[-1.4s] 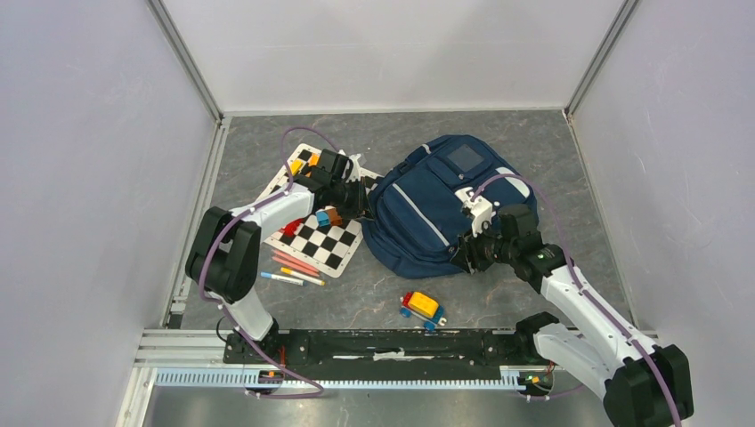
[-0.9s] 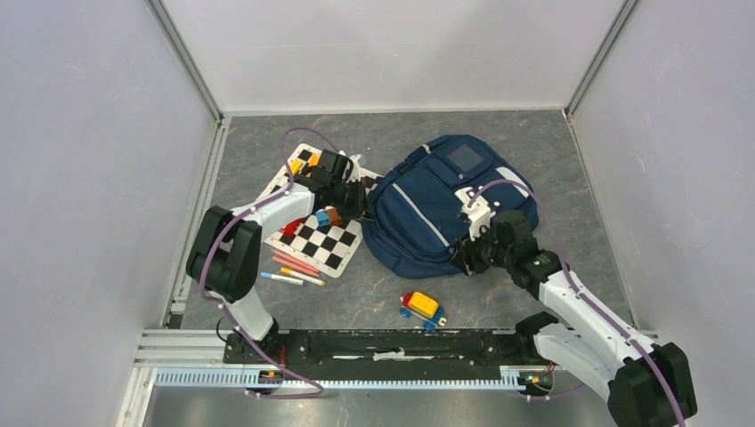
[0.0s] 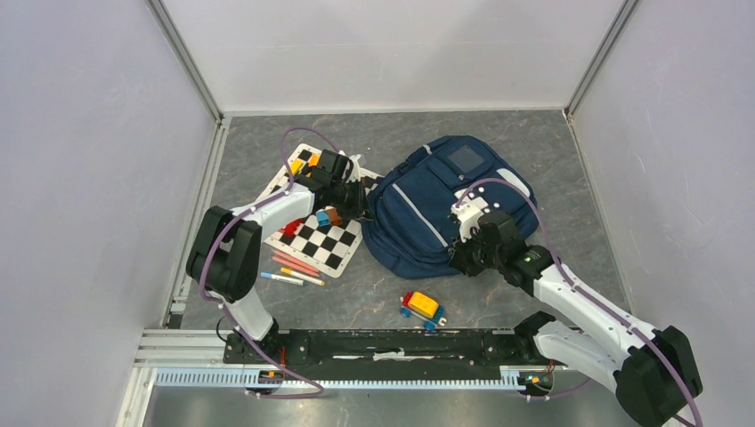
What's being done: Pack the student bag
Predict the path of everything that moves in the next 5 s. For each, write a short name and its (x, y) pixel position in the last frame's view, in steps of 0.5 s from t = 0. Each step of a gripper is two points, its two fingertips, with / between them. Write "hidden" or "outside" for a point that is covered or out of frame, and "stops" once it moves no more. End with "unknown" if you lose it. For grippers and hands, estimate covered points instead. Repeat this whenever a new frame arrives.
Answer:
navy blue backpack: (448, 206) (448, 213) (447, 219) stops
robot's left gripper: (374, 219)/(374, 219) (372, 218)/(372, 218) (370, 217)/(370, 217) (362, 213)/(372, 213) (377, 218)/(398, 229) (400, 262)/(415, 275) (406, 263)/(417, 271) (412, 264)/(423, 272) (429, 271)/(436, 277) (427, 267)/(436, 273) (432, 271)/(432, 271)
robot's right gripper: (450, 263)/(451, 263) (436, 276)/(437, 276) (422, 276)/(423, 276) (411, 273)/(421, 268) (432, 240)/(457, 229) (441, 236)/(467, 227) (439, 236)/(464, 227) (438, 239)/(463, 230) (439, 243)/(463, 234) stops

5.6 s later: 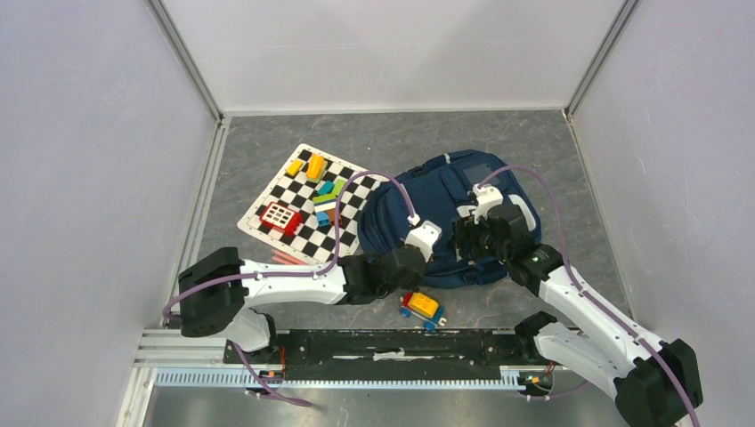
robot's left gripper: (424, 266)/(424, 266) (421, 266)/(421, 266) (401, 253)/(401, 253) (383, 223)/(383, 223) (386, 214)/(386, 214) (389, 217)/(389, 217) (389, 218)/(389, 218) (390, 215)/(390, 215) (387, 189)/(387, 189) (382, 180)/(382, 180) (366, 190)/(388, 195)
robot's right gripper: (449, 243)/(474, 235) (452, 244)/(461, 241) (461, 235)/(461, 235) (459, 228)/(459, 228) (461, 217)/(485, 210) (422, 229)/(442, 207) (398, 236)/(416, 215) (414, 225)/(414, 225) (442, 226)/(442, 226) (449, 233)/(452, 231) (427, 236)/(454, 215)

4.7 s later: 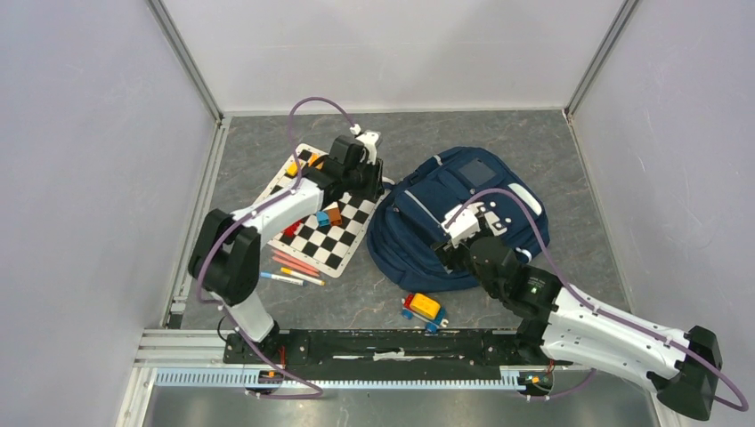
white marker with blue cap: (282, 278) (282, 278) (282, 278) (282, 278) (282, 278) (282, 278) (282, 278) (282, 278) (282, 278) (280, 285) (297, 271)
robot's left gripper: (373, 189)/(384, 191) (365, 215)/(388, 216) (377, 231)/(388, 229) (381, 230)/(381, 230) (374, 213)/(387, 213) (307, 227)/(337, 217) (257, 269)/(276, 247) (252, 284)/(264, 267) (256, 286)/(266, 272) (260, 276)/(261, 275) (257, 249)/(259, 248)
robot's right gripper: (439, 243)/(464, 225) (413, 237)/(437, 215) (417, 234)/(431, 221) (433, 221)/(433, 221) (447, 207)/(447, 207) (448, 207)/(448, 207) (452, 210)/(452, 210) stops

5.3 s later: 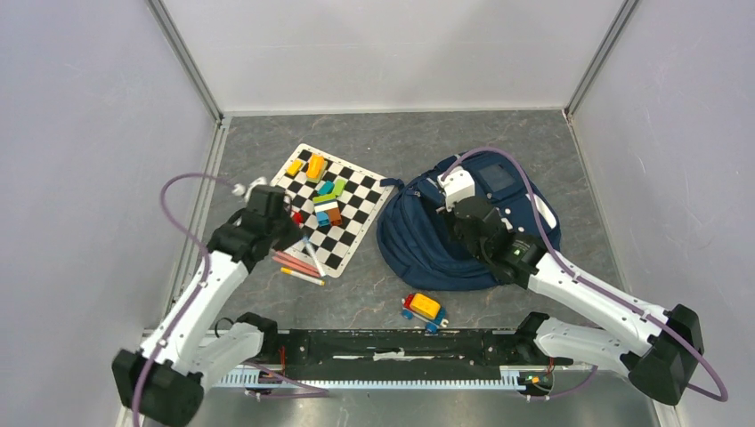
white marker with blue cap: (314, 256) (408, 244) (440, 234) (446, 225) hidden hidden hidden hidden hidden hidden hidden
salmon pink pen: (295, 261) (295, 261) (295, 261) (295, 261) hidden (295, 261) (295, 261) hidden (304, 250) hidden (304, 249)
robot's left gripper: (300, 233)/(302, 232) (401, 216)/(402, 215) (429, 206)/(430, 205) (428, 203)/(433, 199) (403, 214)/(426, 200) (306, 247)/(330, 228) (293, 279)/(315, 262) (295, 284)/(313, 271) (305, 284)/(316, 276) (308, 286)/(316, 280) (314, 280)/(316, 278)

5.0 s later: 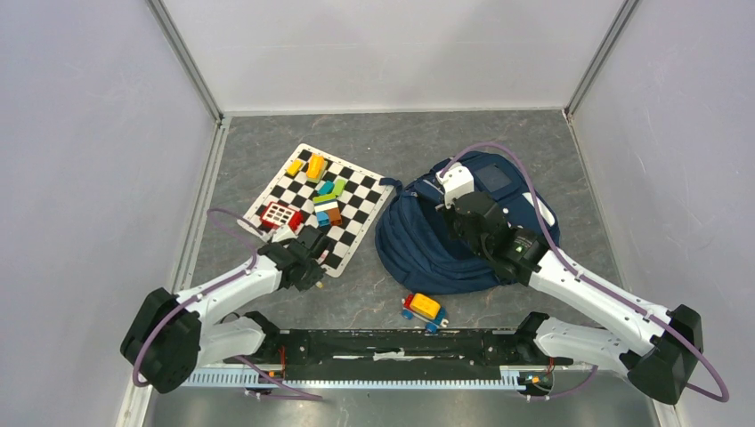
white marker with yellow cap: (303, 276) (301, 268) (350, 246) (409, 236) hidden hidden hidden hidden hidden hidden hidden
robot's left gripper: (314, 279)/(315, 279) (307, 277)/(307, 277) (346, 256)/(346, 256) (418, 250)/(418, 250) (449, 234)/(449, 234) (437, 233)/(455, 227) (363, 243)/(392, 235) (292, 261)/(312, 249) (287, 271)/(302, 260) (290, 270)/(299, 264) (293, 268)/(294, 267)

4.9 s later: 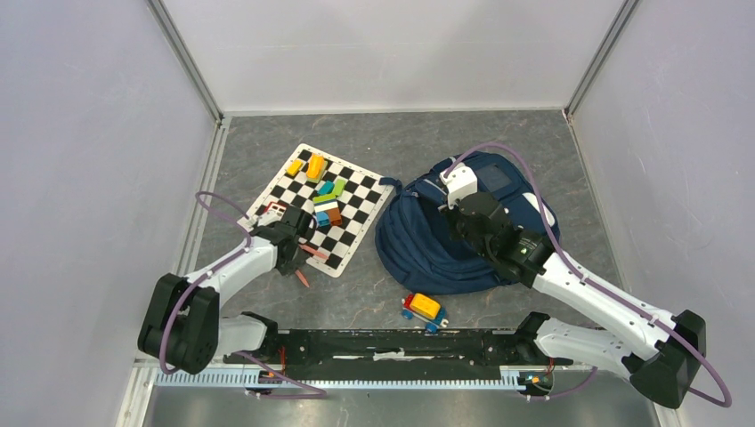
orange pen: (293, 265) (294, 261) (354, 239) (412, 241) (445, 233) (449, 223) hidden hidden hidden hidden hidden
robot's left gripper: (293, 268)/(294, 267) (293, 261)/(294, 260) (355, 236)/(357, 236) (427, 257)/(429, 256) (443, 226)/(445, 226) (444, 218)/(449, 216) (423, 222)/(448, 213) (328, 222)/(357, 208) (284, 239)/(301, 227) (290, 244)/(300, 236) (295, 248)/(303, 242)

